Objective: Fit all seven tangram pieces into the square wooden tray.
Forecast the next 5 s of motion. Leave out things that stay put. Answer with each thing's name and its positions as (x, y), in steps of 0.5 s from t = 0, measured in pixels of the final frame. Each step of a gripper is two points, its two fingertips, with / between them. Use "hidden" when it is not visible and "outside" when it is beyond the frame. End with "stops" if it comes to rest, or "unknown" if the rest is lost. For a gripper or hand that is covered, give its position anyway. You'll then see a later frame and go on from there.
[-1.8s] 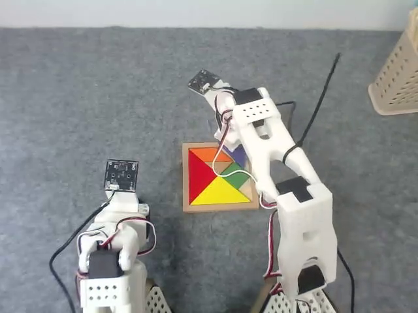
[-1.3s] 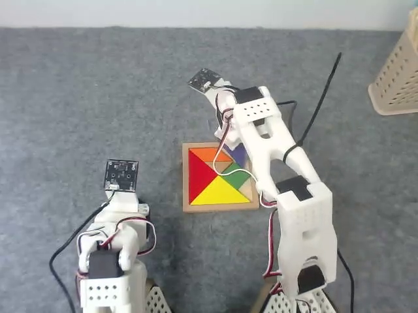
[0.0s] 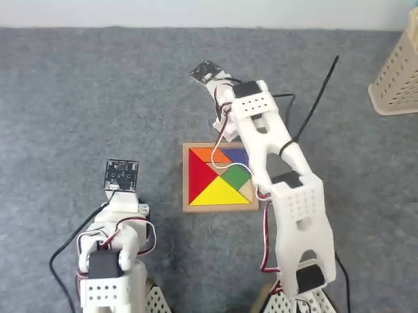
small blue triangle piece: hidden hidden (239, 136) (242, 132) (253, 175) (246, 197) (247, 197) (250, 196) (247, 197) stops
right gripper: (234, 138)/(251, 125) (233, 141)/(249, 128) (234, 140)/(246, 130) (236, 132)/(249, 123) (246, 174)/(259, 167) (239, 196)/(253, 189) (240, 195)/(254, 188) (242, 194)/(256, 187) (239, 196)/(253, 189) (236, 199)/(250, 191) (236, 201)/(252, 192)

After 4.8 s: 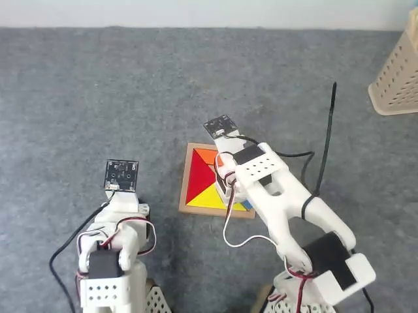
right gripper: (236, 199)/(250, 190) (237, 204)/(254, 194) (248, 197)/(263, 189) (247, 197)/(263, 190) (247, 198)/(262, 190) (247, 198)/(262, 191) (247, 198)/(262, 191) (252, 194)/(263, 189) (249, 173)/(257, 171) (254, 158)/(259, 157) (290, 183)/(294, 182)

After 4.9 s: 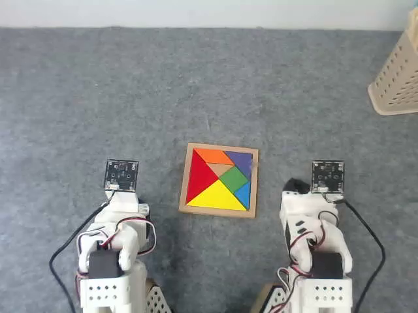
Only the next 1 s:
right gripper: (291, 180)/(295, 179) (289, 196)/(293, 195) (289, 196)/(293, 195)

